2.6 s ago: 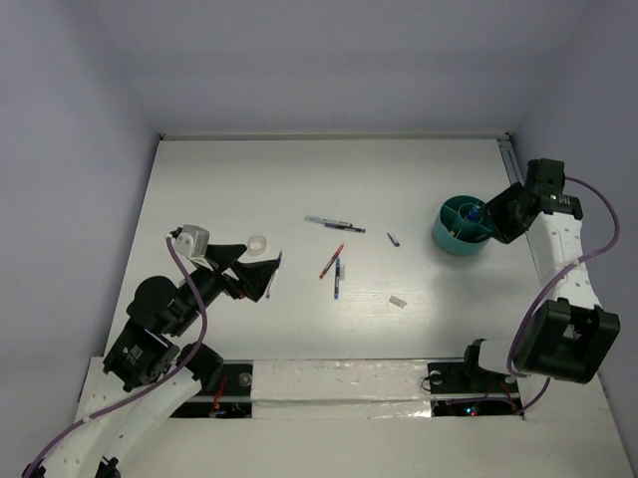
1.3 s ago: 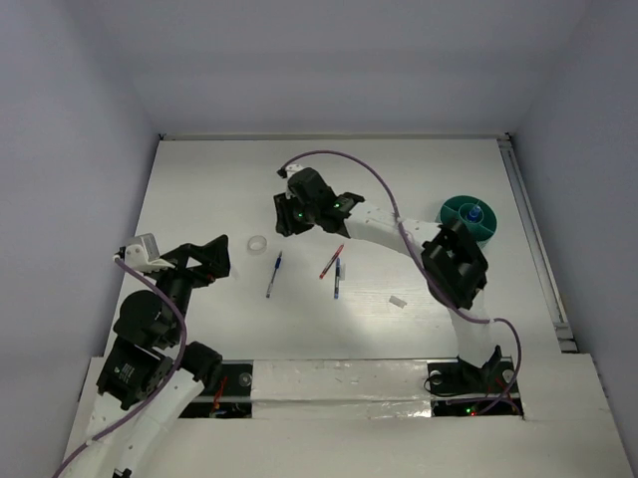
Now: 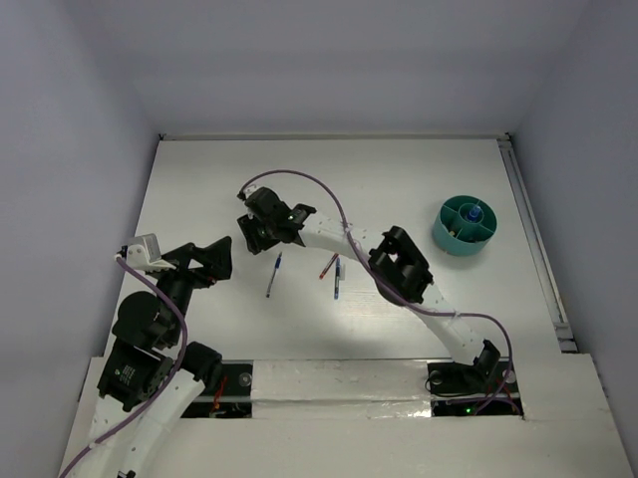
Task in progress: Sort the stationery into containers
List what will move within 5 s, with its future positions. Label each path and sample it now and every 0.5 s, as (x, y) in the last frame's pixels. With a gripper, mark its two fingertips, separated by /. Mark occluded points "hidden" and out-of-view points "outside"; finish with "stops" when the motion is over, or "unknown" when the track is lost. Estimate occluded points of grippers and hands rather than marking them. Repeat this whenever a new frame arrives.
clear tape roll: hidden hidden hidden (492, 206) (489, 211) (487, 215) (487, 222) (485, 229) (485, 229) (485, 229) hidden
clear ballpoint pen with blue grip: (274, 274) (277, 275) (286, 285) (300, 300) (307, 309) (311, 314) stops
robot's right gripper: (249, 249)/(260, 243) (257, 246)/(258, 245) (408, 138)/(409, 139) (493, 186)/(493, 186) (489, 197)/(489, 198) (490, 205)/(490, 206) (495, 203)/(495, 215) (506, 203)/(511, 215) (481, 225)/(494, 241) (483, 234)/(496, 250) (498, 220)/(511, 237)

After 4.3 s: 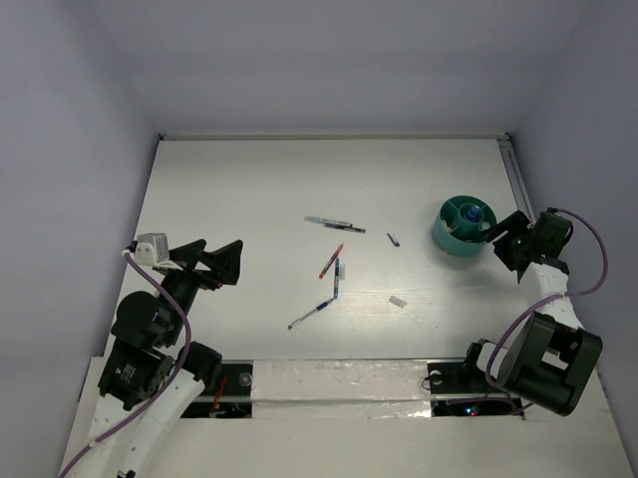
robot's right gripper: (481, 231)/(494, 248) (490, 230)/(503, 246) (487, 208)/(502, 224) (436, 204)/(453, 210) (428, 205)/(450, 210) (430, 218)/(458, 225) (435, 221)/(465, 229) (421, 221)/(450, 227) (433, 226)/(464, 234) (441, 212)/(474, 222) (426, 213)/(453, 221)

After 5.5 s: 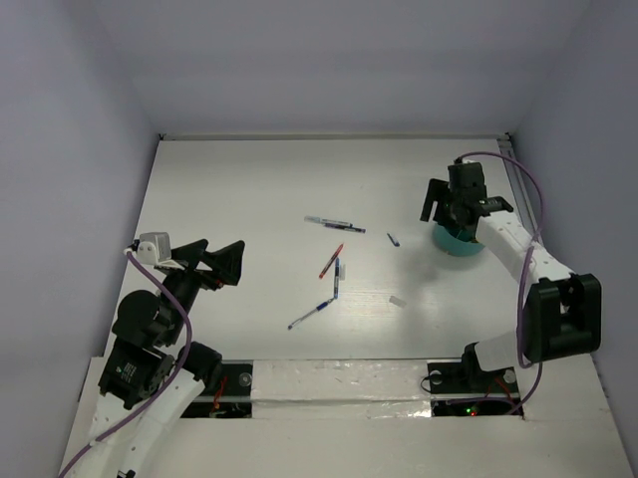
light blue marker: (328, 221) (328, 221) (328, 221) (328, 221) (339, 212) (345, 207) hidden hidden hidden hidden (445, 214)
black pen: (345, 228) (345, 228) (345, 228) (345, 228) (341, 236) (339, 241) stops
robot's right gripper: (426, 215)/(453, 221) (356, 218)/(357, 217) (315, 218)/(324, 209) (313, 223)/(321, 211) (320, 213)/(322, 210) (340, 199)/(342, 196) (418, 150)/(422, 150) (453, 179)/(457, 180) (455, 188)/(459, 189) (448, 189)/(462, 191) (333, 220)/(343, 214)

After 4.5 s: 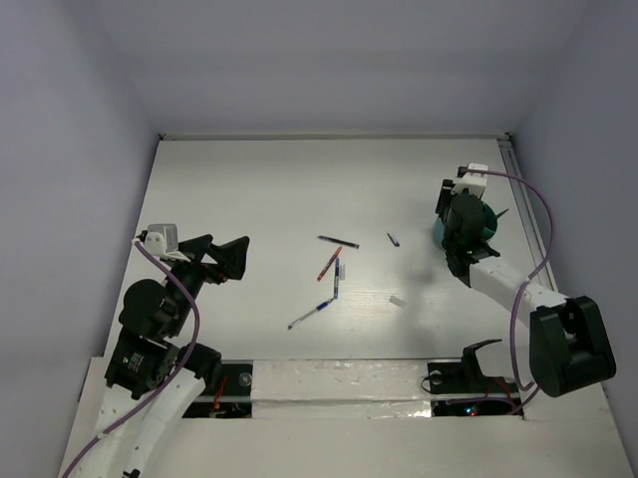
clear ballpoint pen with blue grip: (311, 314) (311, 314) (311, 314) (311, 314) (311, 314) (304, 305) (297, 297) (293, 294) (292, 293) (295, 292) (299, 275)
robot's right gripper: (448, 189)/(462, 191) (332, 221)/(343, 215) (327, 240)/(337, 230) (341, 240)/(344, 238) (317, 305)/(336, 294) (306, 308)/(327, 302) (298, 302)/(316, 296) (292, 300)/(315, 293) (284, 287)/(303, 283) (294, 280)/(297, 279) (298, 272)/(298, 272)

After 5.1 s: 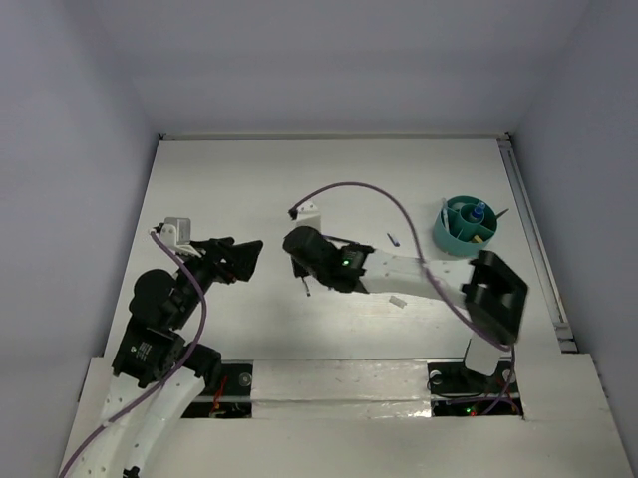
clear ballpoint pen with blue grip: (300, 271) (294, 244) (292, 247) (286, 241) (271, 226) (271, 237) (267, 237) (267, 237) (267, 237) (265, 237) (274, 240)
blue pen cap: (393, 239) (393, 239) (393, 239) hidden hidden hidden hidden hidden (394, 231) (396, 230) (372, 221)
robot's left gripper: (235, 238)/(261, 240) (296, 262)/(306, 265) (305, 261)/(306, 262) (296, 252)/(298, 253) (281, 240)/(283, 241) (277, 250)/(279, 251) (277, 250)/(278, 251) (277, 250)/(278, 251) (276, 250)/(278, 251) (275, 250)/(277, 250) (283, 252)/(285, 253)
robot's right gripper: (296, 255)/(296, 255) (290, 232)/(290, 232) (291, 230)/(291, 230) (306, 230)/(319, 225) (392, 244)/(395, 244) (376, 259)/(391, 260) (384, 239)/(399, 242) (386, 227)/(400, 231) (393, 225)/(399, 226) (393, 225)/(400, 225) (394, 219)/(394, 219)

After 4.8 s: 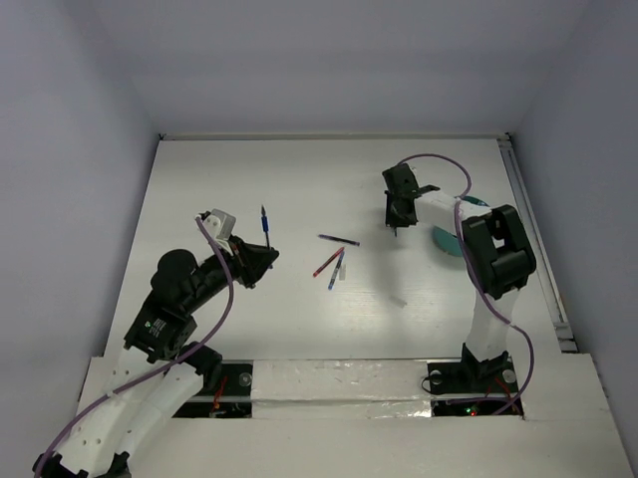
clear ballpoint pen with blue grip: (266, 237) (282, 243) (291, 248) (292, 247) (292, 247) (292, 247) (292, 247) (292, 247) (290, 254) (289, 270) (289, 276)
blue pen cap: (395, 229) (346, 212) (312, 202) (300, 205) (293, 208) (293, 209) (293, 211) (293, 215) (292, 227) (293, 243) (295, 250)
robot's left gripper: (276, 250)/(278, 250) (293, 258)/(294, 258) (296, 263)/(298, 264) (298, 262)/(299, 263) (298, 262)/(299, 263) (298, 262)/(299, 263) (298, 262)/(299, 263) (298, 262)/(299, 263) (295, 265)/(296, 266) (293, 288)/(294, 288) (293, 291)/(294, 291)
robot's right gripper: (396, 224)/(396, 224) (363, 188)/(363, 188) (313, 193)/(313, 193) (295, 202)/(295, 202) (295, 196)/(295, 196) (295, 201)/(295, 201) (296, 199)/(296, 199) (295, 206)/(295, 206) (293, 219)/(293, 219) (291, 247)/(291, 247) (298, 257)/(300, 255)

